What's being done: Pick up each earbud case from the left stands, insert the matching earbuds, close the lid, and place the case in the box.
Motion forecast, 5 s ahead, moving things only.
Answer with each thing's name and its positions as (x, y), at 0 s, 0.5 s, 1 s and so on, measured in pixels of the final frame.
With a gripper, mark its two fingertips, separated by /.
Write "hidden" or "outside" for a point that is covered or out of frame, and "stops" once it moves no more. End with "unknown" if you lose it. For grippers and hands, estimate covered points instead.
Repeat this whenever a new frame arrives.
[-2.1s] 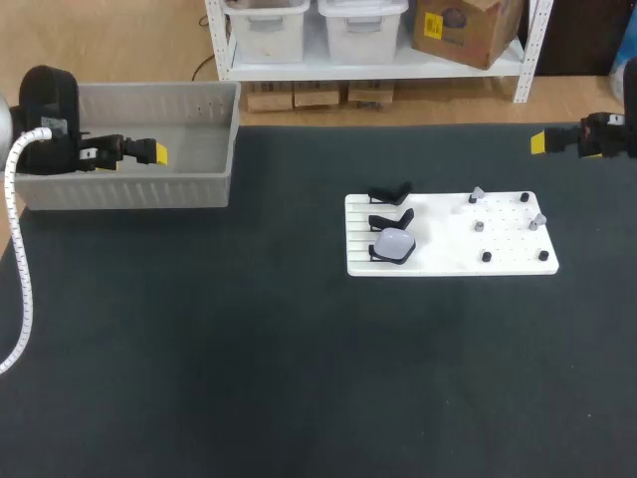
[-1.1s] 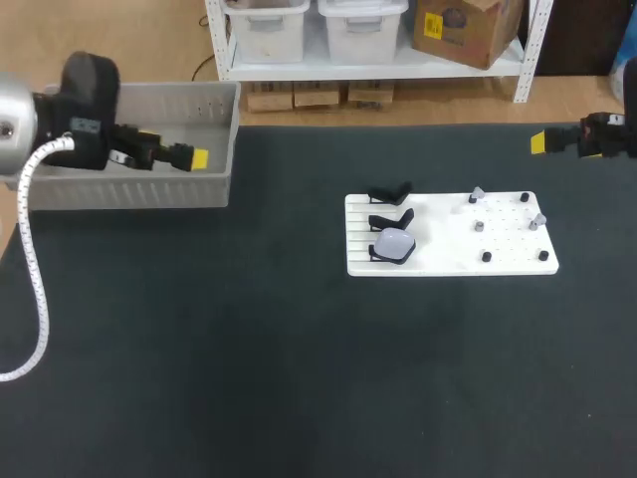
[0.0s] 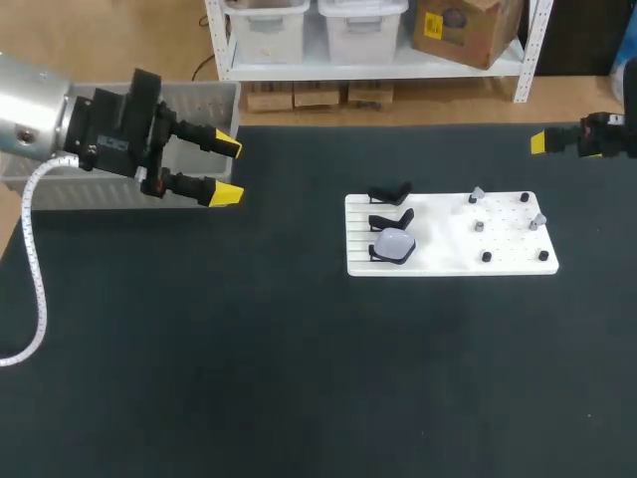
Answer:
robot's left gripper: (238, 152)/(239, 194) (260, 165)/(256, 213) (312, 190)/(308, 234) (329, 212)/(328, 247) (346, 221)/(345, 258) (365, 219)/(364, 258) (381, 228)/(379, 261) (386, 232)/(384, 262) (389, 233)/(388, 260) (393, 237)/(392, 258) (394, 243)/(393, 257)

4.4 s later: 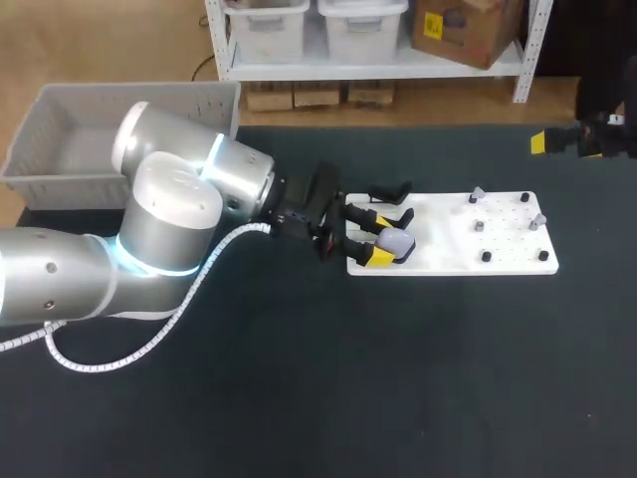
lavender earbud case: (394, 243) (394, 242) (393, 231) (386, 188) (387, 176) (391, 176) (395, 180) (409, 190) (413, 193) stops
robot's left gripper: (393, 235)/(391, 259) (394, 241)/(393, 258) (394, 238)/(393, 249) (389, 185)/(387, 198) (394, 178)/(392, 191) (396, 175)/(394, 188) (402, 181)/(400, 194) (415, 191)/(413, 204) stops
robot's right gripper: (535, 148)/(579, 152) (535, 148)/(579, 152) (535, 148)/(579, 152) (535, 148)/(579, 152) (535, 148)/(579, 152) (535, 148)/(579, 152) (526, 161)/(568, 162) (489, 206)/(530, 196) (449, 223)/(491, 211) (428, 220)/(472, 209) (414, 211)/(459, 203)

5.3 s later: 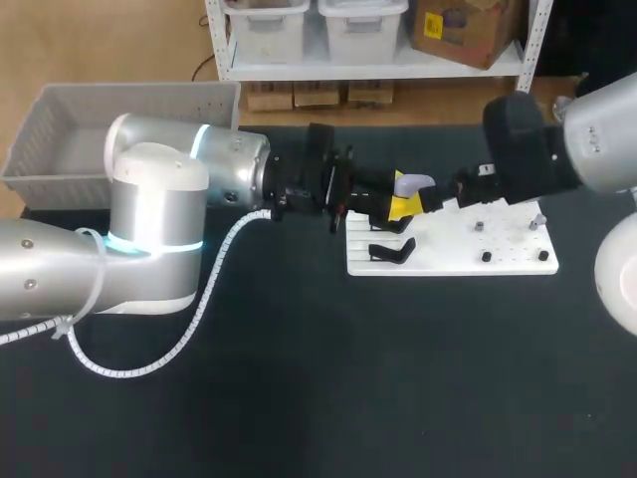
robot's right gripper: (414, 209)/(459, 202) (417, 204)/(461, 199) (418, 196)/(463, 193) (436, 175)/(480, 162) (488, 197)/(538, 179) (513, 218)/(566, 195) (516, 225)/(567, 206) (514, 223)/(566, 205) (515, 227)/(562, 202) (523, 233)/(556, 214) (530, 230)/(551, 218)

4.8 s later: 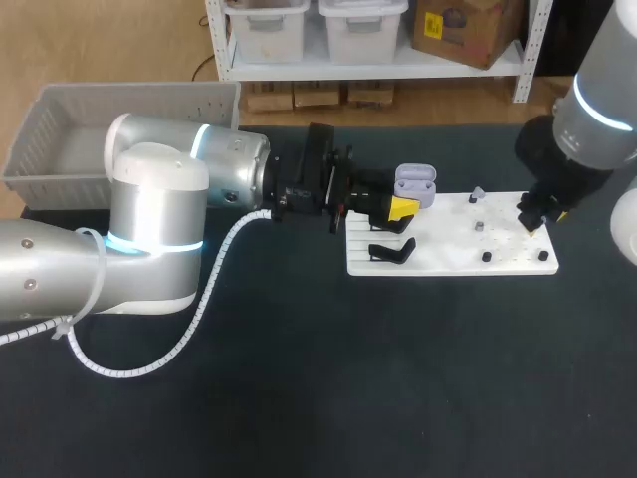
lavender earbud case: (415, 186) (415, 186) (415, 186) (415, 186) (415, 186) (415, 186) (415, 186) (418, 190) (431, 203) stops
lavender earbud: (538, 220) hidden hidden hidden hidden (552, 204) (548, 201) (540, 199) (518, 193) (493, 189) (491, 189)
robot's left gripper: (419, 191)/(418, 204) (419, 191)/(418, 204) (419, 191)/(418, 204) (419, 191)/(418, 204) (419, 191)/(418, 204) (419, 191)/(418, 204) (419, 191)/(418, 204) (419, 191)/(418, 204) (439, 212)/(437, 226) (436, 207)/(434, 221) (433, 207)/(431, 221)
robot's right gripper: (530, 231)/(551, 219) (533, 228)/(551, 217) (536, 227)/(553, 218) (538, 225)/(547, 221) (542, 218)/(552, 213) (544, 210)/(556, 206) (541, 209)/(554, 206) (535, 198)/(547, 196) (514, 198)/(529, 196) (488, 194)/(502, 195) (486, 195)/(501, 195)

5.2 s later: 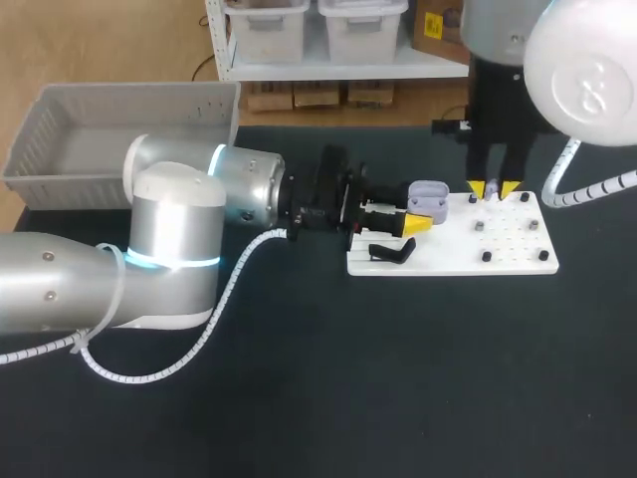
lavender earbud: (491, 189) (463, 186) (449, 191) (439, 193) (435, 192) (433, 193) (435, 194) (438, 196) (438, 200) stops
robot's right gripper: (486, 195)/(500, 195) (459, 192)/(473, 195) (446, 195)/(460, 198) (437, 196)/(450, 199) (433, 196)/(445, 200) (431, 199)/(443, 202) (434, 200)/(446, 203) (436, 200)/(448, 203) (429, 202)/(446, 206) (418, 182)/(452, 187) (485, 138)/(522, 144)

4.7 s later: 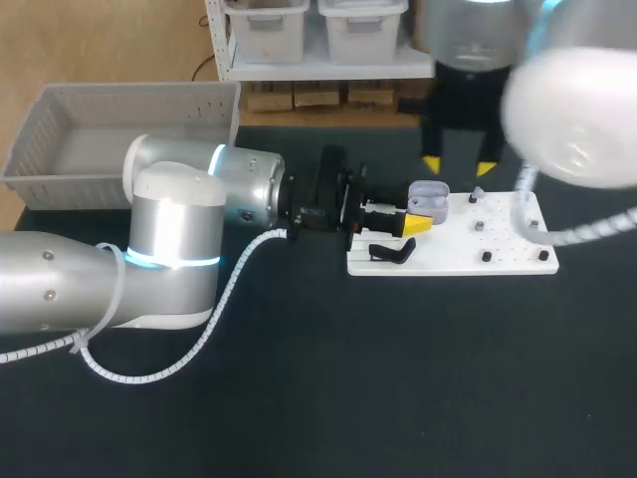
lavender earbud: (478, 193) (478, 193) (478, 193) (478, 193) (478, 193) (478, 193) (478, 193) (478, 193) (479, 189) (484, 168) (489, 146)
robot's right gripper: (443, 168)/(478, 171) (493, 137)/(534, 145) (478, 169)/(518, 175) (466, 192)/(499, 198) (471, 192)/(497, 197) (471, 192)/(494, 197) (469, 194)/(491, 199) (471, 197)/(489, 201) (474, 196)/(483, 198) (478, 170)/(488, 172) (483, 149)/(494, 150)

